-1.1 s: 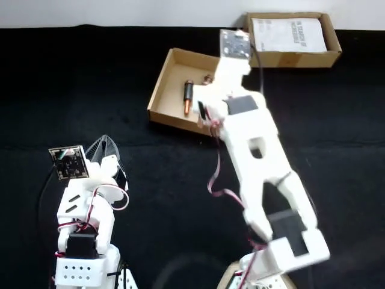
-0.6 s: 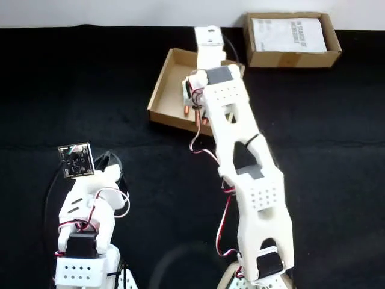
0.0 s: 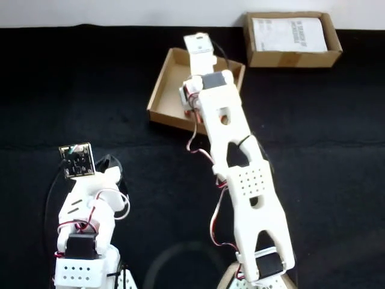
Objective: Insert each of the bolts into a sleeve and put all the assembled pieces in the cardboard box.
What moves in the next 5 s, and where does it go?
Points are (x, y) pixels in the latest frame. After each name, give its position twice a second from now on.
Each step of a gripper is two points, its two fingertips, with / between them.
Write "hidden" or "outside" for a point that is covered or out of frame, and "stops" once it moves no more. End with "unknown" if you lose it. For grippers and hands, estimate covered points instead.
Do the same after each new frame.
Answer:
copper bolt in black sleeve: (196, 105) (194, 104) (188, 106) (182, 107) stops
copper bolt in black sleeve: (188, 97) (182, 98) (174, 99) (170, 99) stops
left gripper: (108, 155)/(111, 155) (108, 156)/(111, 156) (108, 157)/(111, 157) (109, 157)/(112, 157) (109, 160)/(112, 160) (109, 167)/(112, 167) (106, 185)/(109, 185) (102, 203)/(105, 203) stops
right gripper: (192, 105)/(202, 103) (188, 93)/(205, 91) (189, 75)/(210, 72) (204, 45)/(221, 44) (231, 55)/(238, 55) (247, 132)/(253, 132) (233, 173)/(238, 173) (226, 192)/(230, 192) (236, 211)/(240, 210) (250, 214)/(254, 214) (250, 214)/(254, 214)

